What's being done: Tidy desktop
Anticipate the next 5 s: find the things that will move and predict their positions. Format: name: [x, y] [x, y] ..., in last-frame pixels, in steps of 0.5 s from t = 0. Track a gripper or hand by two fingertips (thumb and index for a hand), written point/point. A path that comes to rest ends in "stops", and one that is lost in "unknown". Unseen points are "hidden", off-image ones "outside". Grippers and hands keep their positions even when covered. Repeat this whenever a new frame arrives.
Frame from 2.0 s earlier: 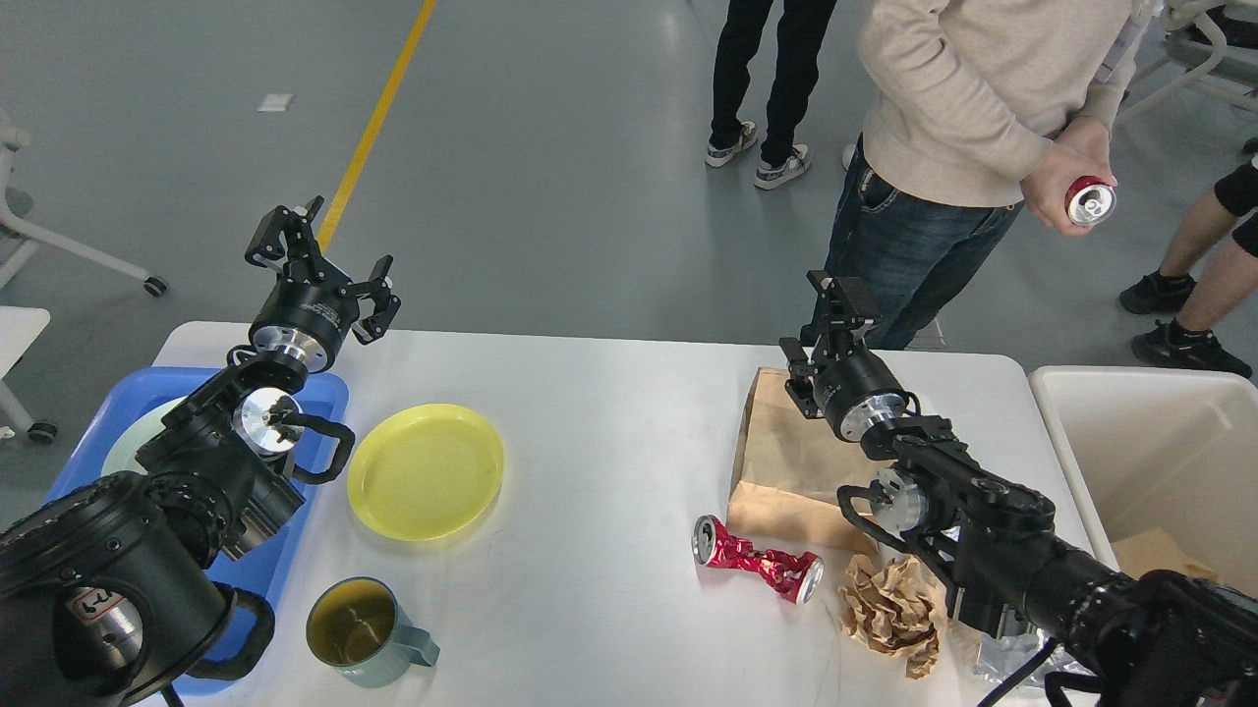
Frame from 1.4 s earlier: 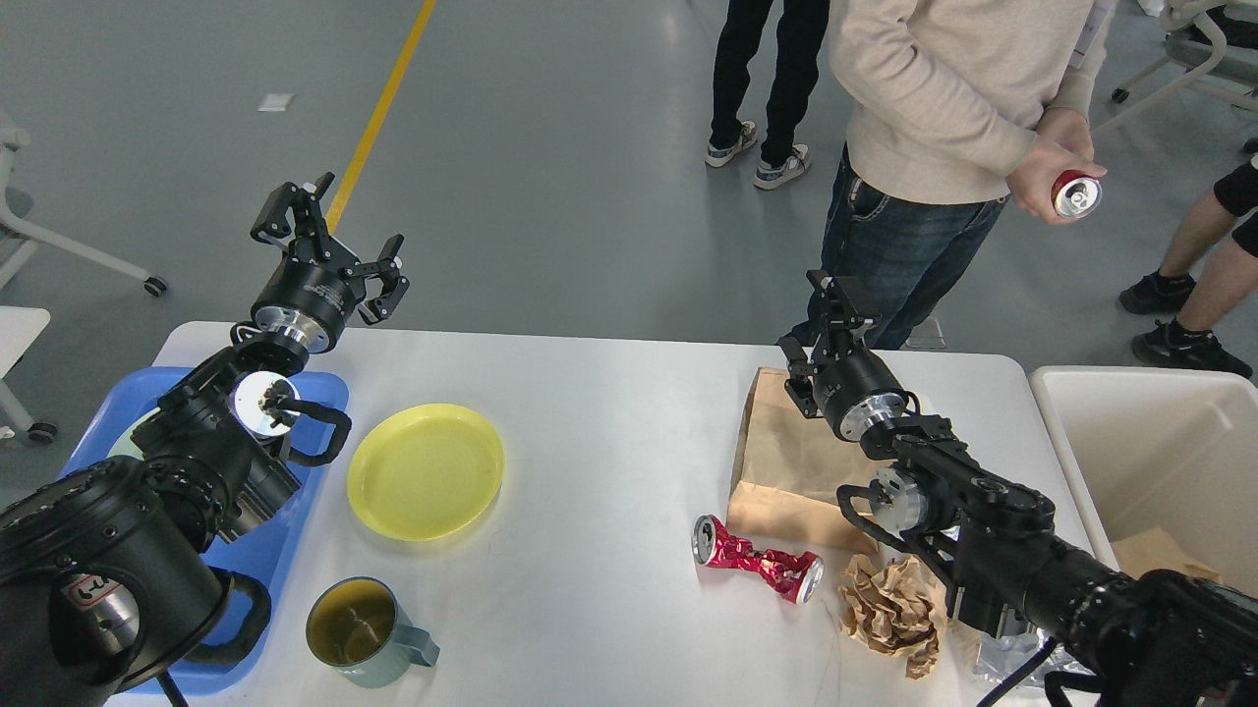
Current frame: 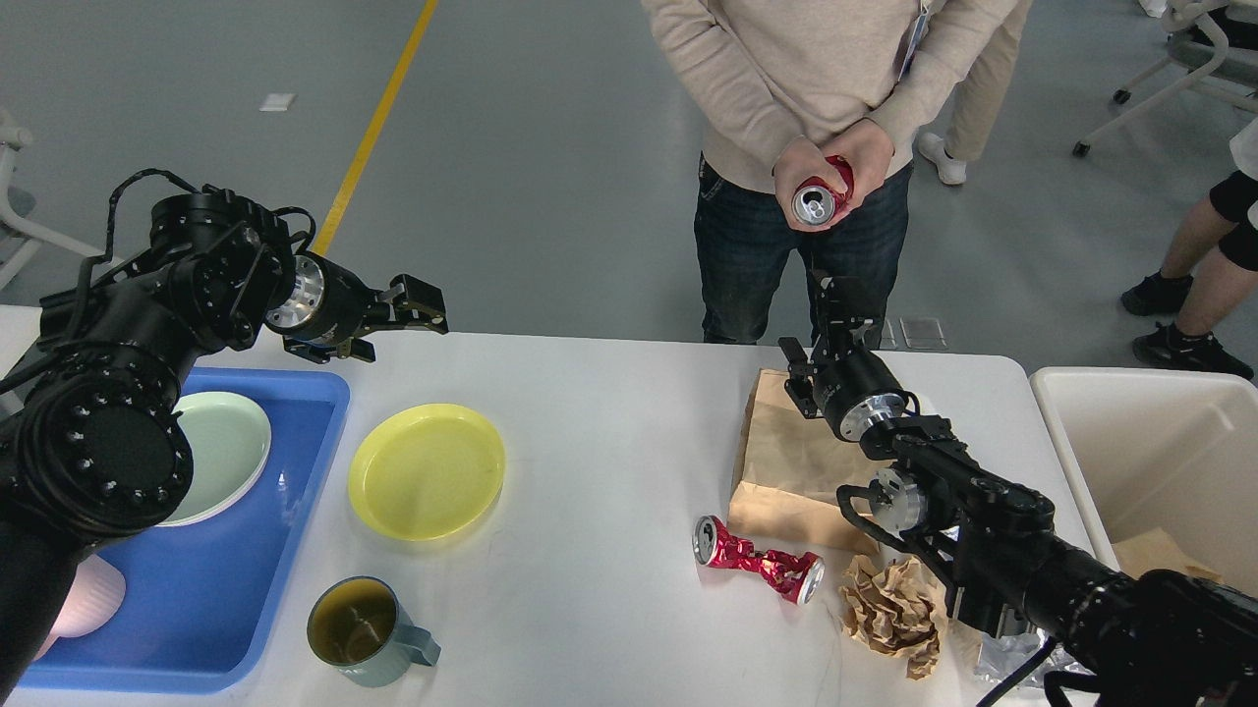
teal mug: [366, 630] [366, 630] [366, 630] [366, 630] [366, 632] [366, 640] [367, 649] [356, 616] [333, 507] [298, 398] [206, 453]
crushed red soda can: [824, 192] [810, 190] [807, 189] [819, 182] [813, 187] [806, 194] [799, 200] [797, 201] [804, 191] [811, 183] [833, 174]
hand on the left: [837, 183]/[816, 230] [828, 185]/[806, 230] [822, 180]/[801, 227] [833, 170]/[817, 221] [828, 174]/[810, 225] [821, 185]/[798, 232] [813, 196]/[787, 239] [812, 198]/[785, 240] [823, 184]/[798, 230] [835, 173]/[809, 222] [852, 164]/[829, 219]
hand on the right: [828, 153]/[841, 206] [816, 153]/[828, 212] [814, 150]/[822, 211] [825, 144]/[833, 205] [819, 146]/[827, 209] [812, 152]/[821, 215] [805, 159]/[816, 221] [802, 157]/[814, 222] [809, 145]/[822, 210] [815, 136]/[829, 200] [833, 128]/[849, 188]
robot's left gripper: [444, 326]/[377, 349] [445, 409]/[369, 413] [393, 478]/[307, 468] [371, 492]/[279, 476] [367, 588]/[280, 576] [352, 635]/[276, 625] [333, 648]/[313, 645] [327, 648]/[327, 648] [317, 588]/[317, 588] [237, 387]/[237, 387] [116, 470]/[116, 470]

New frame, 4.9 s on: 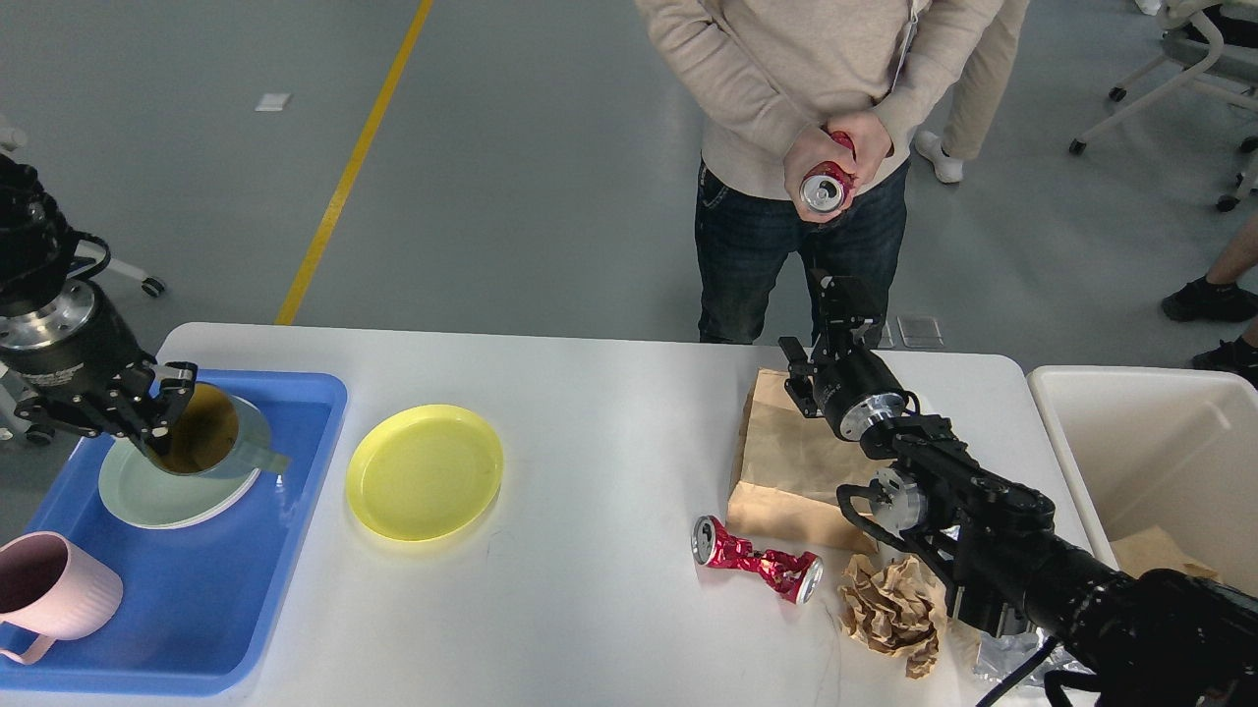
teal mug: [210, 434] [188, 531] [183, 581] [183, 595] stops
crushed red soda can: [831, 175] [838, 173] [845, 174] [851, 185] [858, 186] [857, 173] [854, 181] [862, 204] [848, 193] [841, 192] [842, 179]
hand on the left: [851, 163]/[828, 218] [855, 167]/[833, 222] [861, 170]/[840, 225] [868, 180]/[847, 233] [876, 171]/[859, 225] [875, 151]/[860, 209] [874, 158]/[856, 216] [882, 183]/[860, 240] [865, 175]/[844, 233] [858, 172]/[839, 230] [857, 154]/[843, 213]
hand on the right: [831, 128]/[847, 189] [840, 128]/[857, 186] [847, 128]/[865, 185] [851, 141]/[874, 196] [852, 148]/[881, 198] [851, 143]/[878, 191] [854, 146]/[875, 195] [861, 152]/[888, 212] [846, 152]/[868, 208] [840, 152]/[860, 205] [842, 145]/[858, 200]
robot's left gripper: [148, 446]/[148, 446] [114, 568]/[114, 568] [131, 599]/[125, 601] [172, 594]/[91, 621] [149, 505]/[46, 529] [197, 284]/[85, 272] [312, 365]/[217, 354] [389, 483]/[315, 487] [386, 482]/[314, 498] [402, 491]/[333, 512] [394, 507]/[343, 525]

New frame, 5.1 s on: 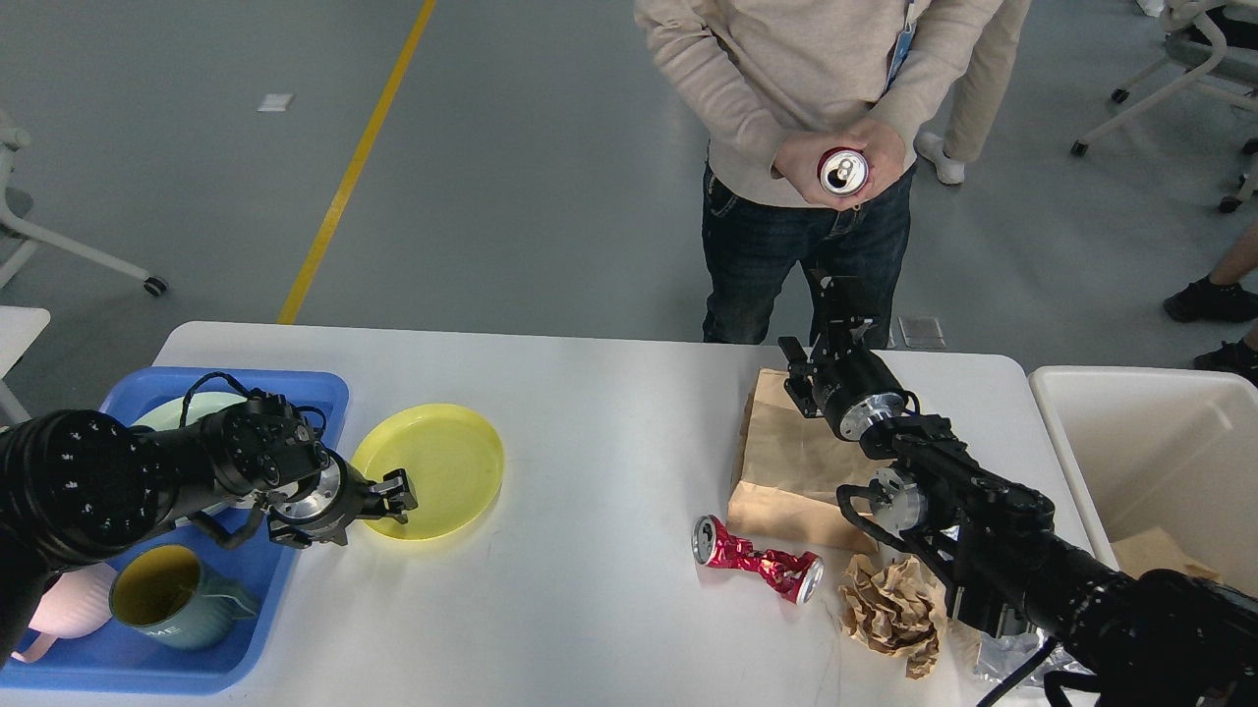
yellow plate: [425, 471] [431, 499] [441, 537] [420, 472] [383, 349] [312, 325] [223, 374] [144, 420] [159, 430] [142, 419] [141, 442]
crushed red soda can: [843, 171] [844, 131] [842, 107] [841, 103] [840, 107] [846, 121] [859, 141] [873, 162] [892, 165] [894, 178] [932, 215]
hand on the left: [857, 145]/[845, 204] [855, 103]/[852, 169] [847, 77]/[853, 146] [842, 74]/[853, 142] [837, 79]/[853, 146] [839, 96]/[859, 160] [846, 121]/[869, 181] [859, 144]/[882, 202] [875, 155]/[898, 200] [878, 168]/[901, 211] [910, 195]/[905, 253]
hand on the right: [843, 141]/[857, 198] [853, 112]/[849, 174] [863, 99]/[838, 160] [866, 97]/[836, 158] [868, 103]/[837, 159] [869, 110]/[850, 164] [870, 120]/[873, 170] [874, 132]/[896, 179] [888, 139]/[912, 177] [885, 152]/[910, 183] [928, 186]/[950, 211]
robot's left gripper: [394, 511]/[346, 528] [364, 553]/[364, 553] [365, 570]/[365, 570] [352, 521]/[352, 521] [308, 383]/[308, 383] [186, 309]/[186, 309] [2, 396]/[2, 396] [60, 469]/[60, 469] [76, 479]/[76, 479] [54, 461]/[46, 467] [57, 422]/outside

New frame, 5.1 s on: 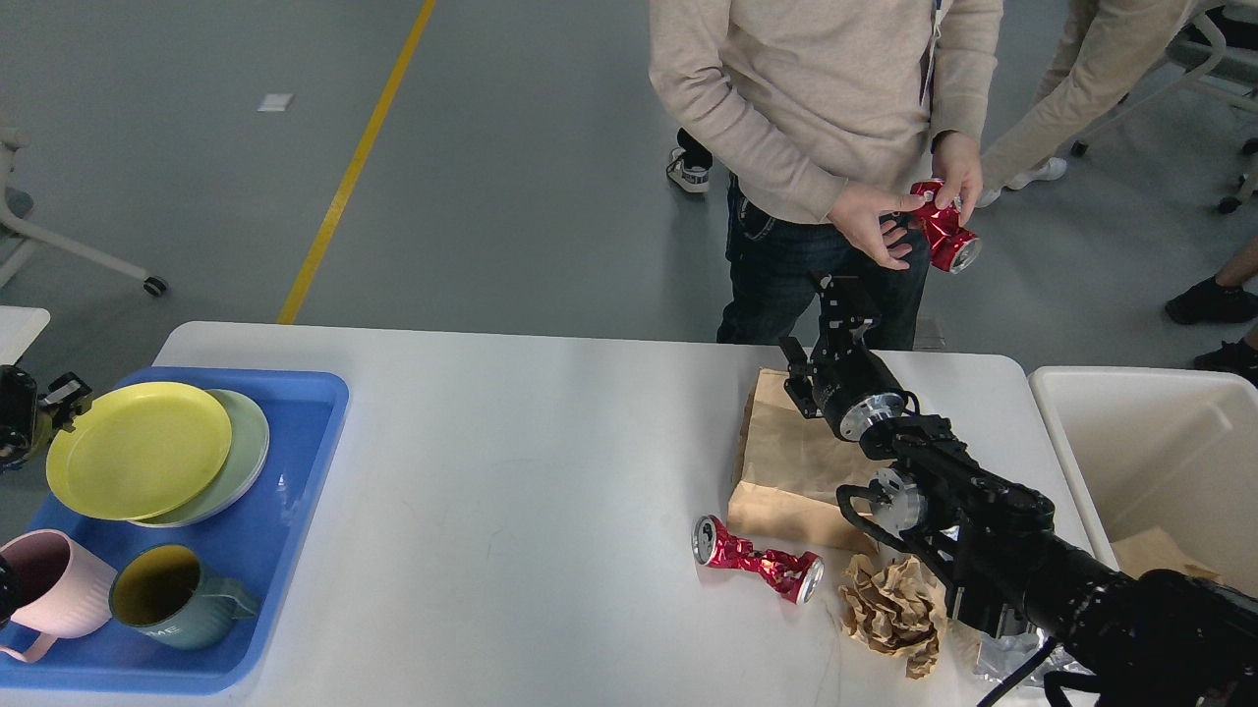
crushed red soda can: [943, 226] [963, 216] [1065, 311] [1110, 421] hidden hidden hidden hidden hidden hidden hidden
hand on the left: [920, 202]/[906, 265] [941, 206]/[939, 255] [981, 254]/[977, 294] [929, 264]/[912, 288] [891, 270]/[872, 288] [880, 278]/[861, 292] [816, 218]/[808, 230] [760, 159]/[763, 169] [699, 147]/[689, 149] [636, 150]/[628, 157] [568, 135]/[560, 141]
hand on the right: [941, 196]/[963, 220] [973, 181]/[971, 247] [1069, 286]/[1080, 329] [1108, 403]/[1130, 430] [1104, 425]/[1125, 459] [1096, 367]/[1120, 396] [959, 319]/[980, 341] [819, 280]/[834, 293] [759, 259]/[779, 272] [749, 240]/[763, 252] [662, 218]/[674, 231]
robot's left gripper: [58, 413]/outside [91, 399]/[20, 459] [172, 293]/[153, 365] [204, 248]/[254, 312] [219, 193]/[295, 239] [256, 191]/[327, 239] [270, 192]/[341, 239] [354, 199]/[411, 255] [378, 251]/[437, 300] [312, 247]/[388, 278] [312, 258]/[391, 286]

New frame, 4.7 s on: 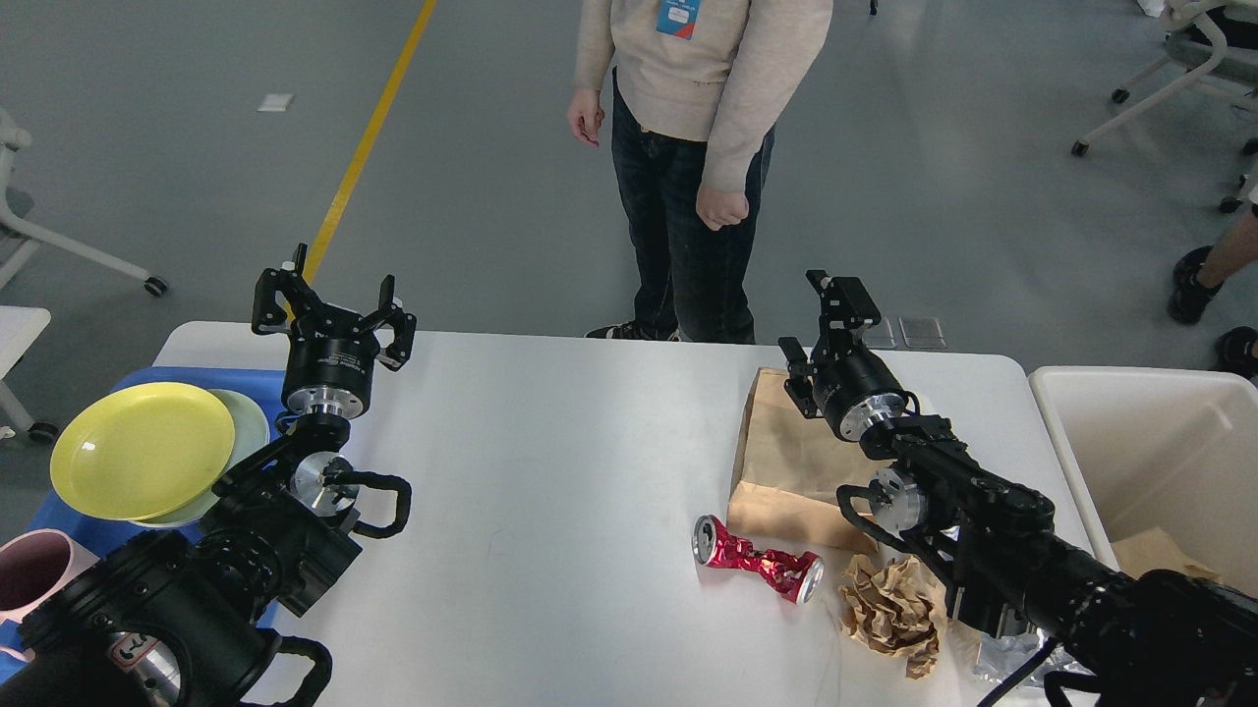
hand on the left: [596, 137]/[588, 143] [541, 132]/[532, 139] [465, 152]/[455, 160] [353, 208]/[344, 217] [281, 263]/[270, 275] [283, 287]/[269, 304] [309, 257]/[291, 273] [354, 209]/[334, 221] [291, 259]/[275, 270] [63, 359]/[49, 366] [128, 399]/[105, 397]
hand on the right: [700, 214]/[712, 228] [624, 222]/[637, 235] [570, 260]/[582, 272] [516, 267]/[530, 281] [487, 223]/[509, 235] [487, 197]/[510, 207] [517, 196]/[537, 207] [589, 176]/[607, 186] [539, 195]/[555, 207] [434, 218]/[454, 232] [425, 220]/[442, 232]
robot's right gripper: [810, 266]/[785, 328] [810, 265]/[785, 327] [810, 266]/[785, 328] [812, 260]/[787, 323] [884, 213]/[856, 277] [937, 221]/[907, 284] [981, 208]/[951, 272] [920, 168]/[910, 234] [822, 245]/[890, 262] [876, 321]/[961, 304] [898, 249]/[999, 231]

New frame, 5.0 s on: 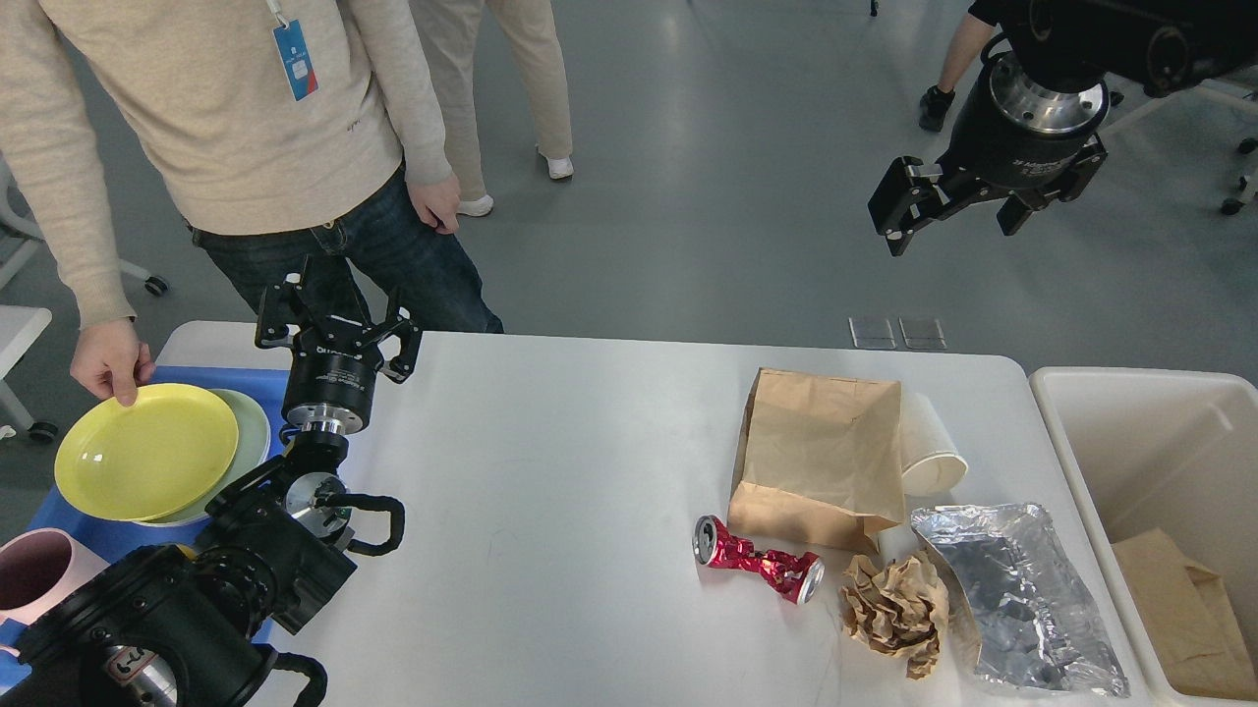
yellow plate: [147, 452] [171, 444] [182, 451] stops
brown paper bag: [818, 460] [818, 460] [818, 460] [824, 470] [817, 453] [869, 313] [973, 229] [1100, 225] [1220, 440] [1162, 510] [1133, 517]
hand on the left: [128, 399]/[104, 397] [150, 390]/[127, 389] [171, 363]/[148, 367] [181, 304]/[161, 310] [184, 316]/[163, 326] [208, 322]/[187, 335] [262, 314]/[240, 327] [314, 311]/[291, 324] [372, 293]/[354, 302] [509, 282]/[491, 290] outside
hand on the right: [425, 220]/[442, 232] [422, 223]/[439, 236] [423, 217]/[442, 230] [413, 227]/[435, 240] [404, 232]/[425, 246] [421, 210]/[440, 223] [440, 190]/[456, 202] [460, 182]/[475, 192] [557, 198]/[573, 208] [578, 151]/[590, 164] [623, 225]/[636, 236]
robot's right gripper: [897, 248]/[999, 229] [886, 407]/[966, 412] [864, 438]/[938, 448] [876, 477]/[876, 477] [851, 459]/[851, 459] [916, 300]/[916, 300] [1011, 151]/[1011, 151] [1211, 260]/[1211, 260] outside outside [1033, 323]/[1117, 334]

